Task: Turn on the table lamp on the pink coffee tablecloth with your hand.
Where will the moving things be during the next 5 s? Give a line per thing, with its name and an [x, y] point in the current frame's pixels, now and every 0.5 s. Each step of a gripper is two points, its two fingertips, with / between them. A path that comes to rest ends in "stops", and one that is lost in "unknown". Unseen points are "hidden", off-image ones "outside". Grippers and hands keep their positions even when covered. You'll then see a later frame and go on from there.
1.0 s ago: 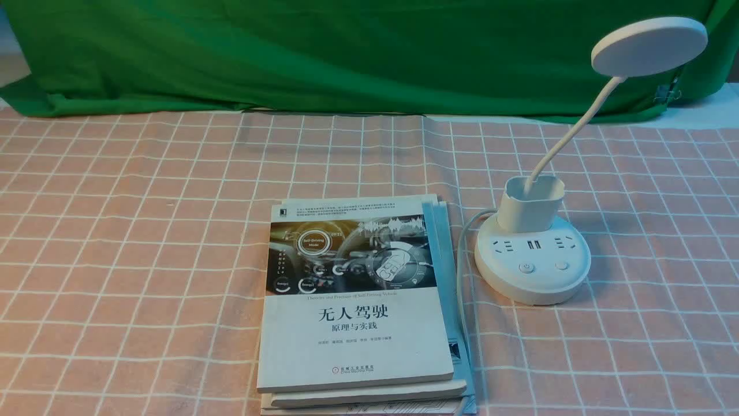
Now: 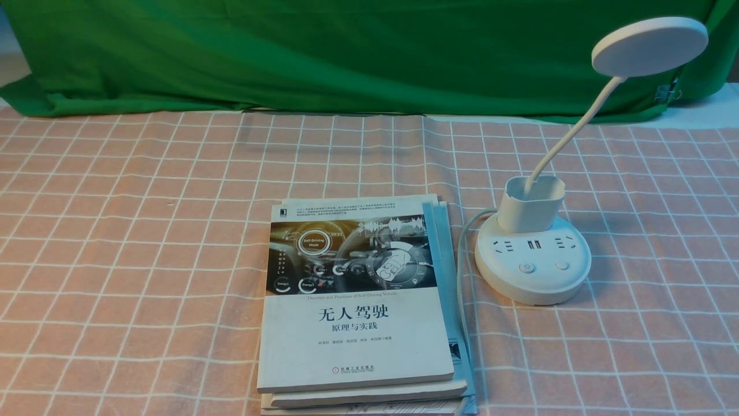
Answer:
robot's right gripper: outside outside outside outside [630, 274]/[633, 273] [576, 252]/[578, 251] [566, 253]/[569, 252] [570, 248]/[572, 247] [561, 258]/[563, 257] [557, 259]/[560, 258] [568, 257]/[570, 256]

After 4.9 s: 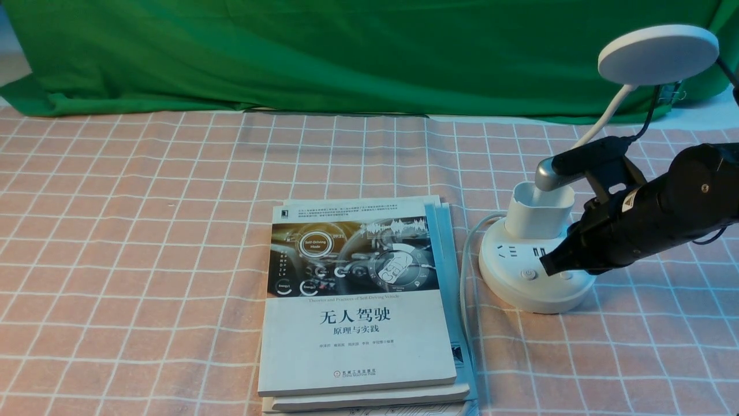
robot's right gripper: [567, 252]/[569, 251] [566, 269]/[569, 268] [562, 271]/[565, 270] [650, 231]/[654, 229] outside outside outside outside stops

